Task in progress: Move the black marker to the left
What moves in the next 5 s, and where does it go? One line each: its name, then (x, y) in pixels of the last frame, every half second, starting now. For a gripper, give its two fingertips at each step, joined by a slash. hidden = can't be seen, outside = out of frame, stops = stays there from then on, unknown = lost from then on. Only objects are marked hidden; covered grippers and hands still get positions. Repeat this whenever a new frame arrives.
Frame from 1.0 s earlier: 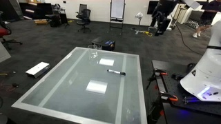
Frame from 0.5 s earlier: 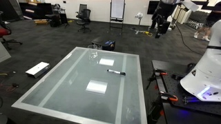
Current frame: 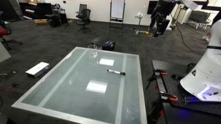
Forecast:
black and white marker: (116, 72) (116, 72) (116, 72) (116, 72) (116, 72) (116, 72) (116, 72) (116, 72) (114, 69) (109, 65) (102, 61)
gripper: (150, 28)/(155, 36) (143, 33)/(148, 41) (137, 43)/(141, 51) (129, 54)/(131, 62) (123, 61)/(122, 69) (118, 64)/(116, 72) (115, 66)/(112, 73) (113, 69)/(111, 73) (112, 71)/(111, 72) (104, 60)/(104, 62) (94, 53)/(94, 55)

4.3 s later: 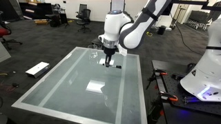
black and white marker: (112, 66) (105, 62) (98, 58) (91, 56) (83, 58) (77, 68) (74, 78) (72, 84) (73, 89) stops
gripper: (107, 65)/(107, 66) (98, 54)/(97, 56) (88, 54)/(87, 56) (88, 54)/(87, 56) (78, 52)/(76, 54) (71, 65)/(69, 66) (70, 75)/(67, 77) (68, 82)/(66, 84) (68, 83)/(63, 87) (68, 78)/(55, 87) (59, 71)/(42, 81)

